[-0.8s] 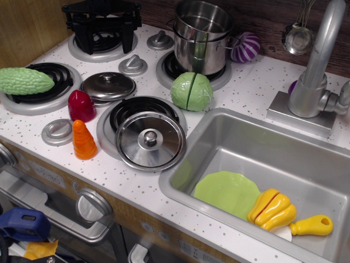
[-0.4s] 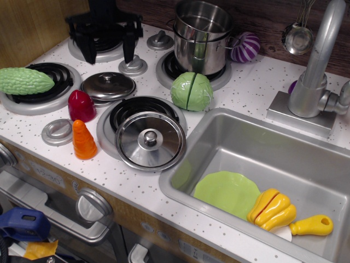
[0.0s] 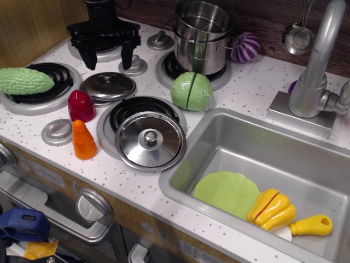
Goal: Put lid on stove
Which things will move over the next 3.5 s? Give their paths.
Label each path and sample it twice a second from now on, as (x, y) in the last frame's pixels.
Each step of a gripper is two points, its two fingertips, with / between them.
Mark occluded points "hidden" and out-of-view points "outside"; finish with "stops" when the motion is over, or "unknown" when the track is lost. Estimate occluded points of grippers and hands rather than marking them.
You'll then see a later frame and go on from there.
small steel lid: (108, 87) (108, 87) (108, 87) (108, 87) (108, 87) (100, 71) (94, 52) (95, 44)
black gripper: (92, 69)/(127, 68) (88, 73)/(121, 73) (87, 78)/(119, 78) (92, 80)/(117, 80) (98, 81)/(113, 80) (95, 65)/(106, 64) (89, 47)/(100, 46) (90, 39)/(101, 39)

